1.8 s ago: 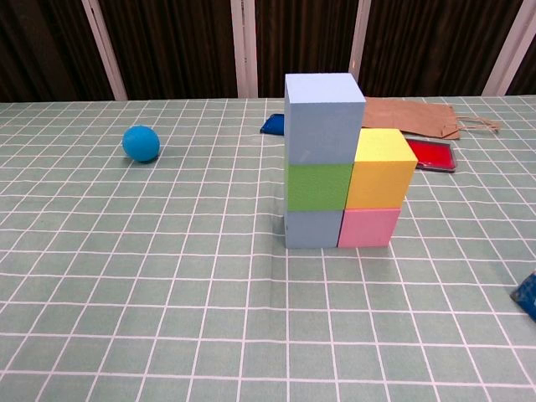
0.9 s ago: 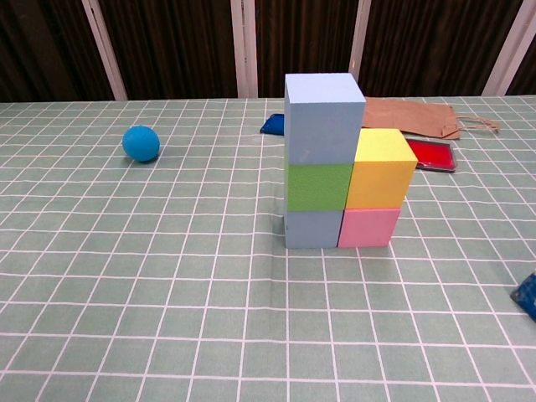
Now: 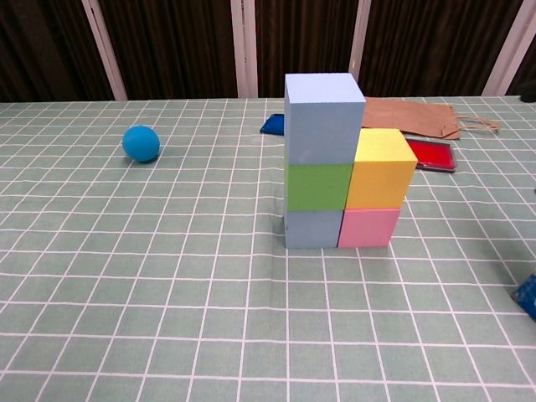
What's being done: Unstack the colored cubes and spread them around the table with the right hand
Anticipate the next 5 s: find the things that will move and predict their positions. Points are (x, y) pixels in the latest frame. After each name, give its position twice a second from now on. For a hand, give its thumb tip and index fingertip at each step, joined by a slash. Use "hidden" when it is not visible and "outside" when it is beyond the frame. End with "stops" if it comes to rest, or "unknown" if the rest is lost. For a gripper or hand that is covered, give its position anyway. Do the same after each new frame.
yellow cube: (379, 168) (379, 168) (379, 168) (377, 170) (381, 162) (419, 128) (484, 101) (492, 145) (489, 152) stops
right robot hand: (534, 191)/(517, 89) (450, 189)/(442, 96) (387, 188)/(388, 101) (365, 187)/(368, 106) (363, 174)/(368, 108) (400, 138)/(410, 82) (463, 112)/(476, 59) (474, 145)/(484, 85) (469, 133)/(468, 66) (474, 142)/(444, 68) (446, 136)/(400, 53)

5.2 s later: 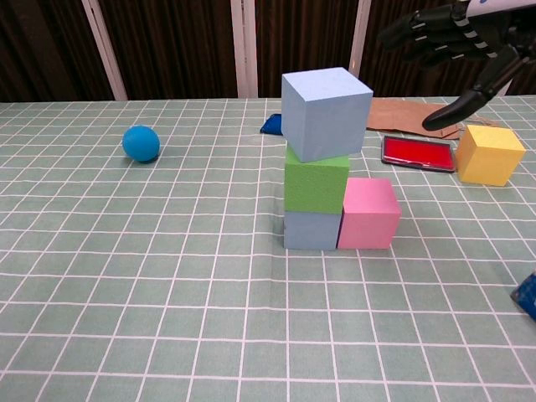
light blue cube: (325, 113) (325, 113) (325, 113) (326, 105) (319, 83) (286, 103) (229, 144) stops
green cube: (316, 170) (316, 170) (316, 170) (316, 170) (316, 170) (316, 170) (316, 170) (316, 170) (316, 170) (313, 175) (323, 139)
right robot hand: (424, 126)/(379, 39) (357, 122)/(317, 30) (307, 122)/(277, 39) (293, 110)/(281, 65) (286, 85)/(288, 42) (283, 95)/(289, 38) (301, 110)/(303, 23) (369, 132)/(353, 39) (298, 183)/(296, 85) (287, 182)/(291, 100) (294, 143)/(306, 80)

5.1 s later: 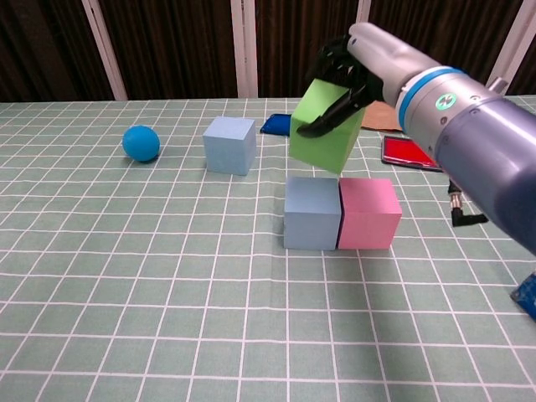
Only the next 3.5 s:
green cube: (327, 126) (353, 125) (338, 125) stops
pink cube: (368, 213) (368, 213) (368, 213) (368, 213) (365, 217) (386, 210) (424, 193) (435, 203)
right robot hand: (297, 131)/(312, 72) (332, 115)/(356, 32) (339, 139)/(346, 55) (367, 215)/(357, 126) (367, 239)/(358, 157) (389, 223)/(382, 147) (428, 203)/(421, 130) (487, 189)/(460, 106)

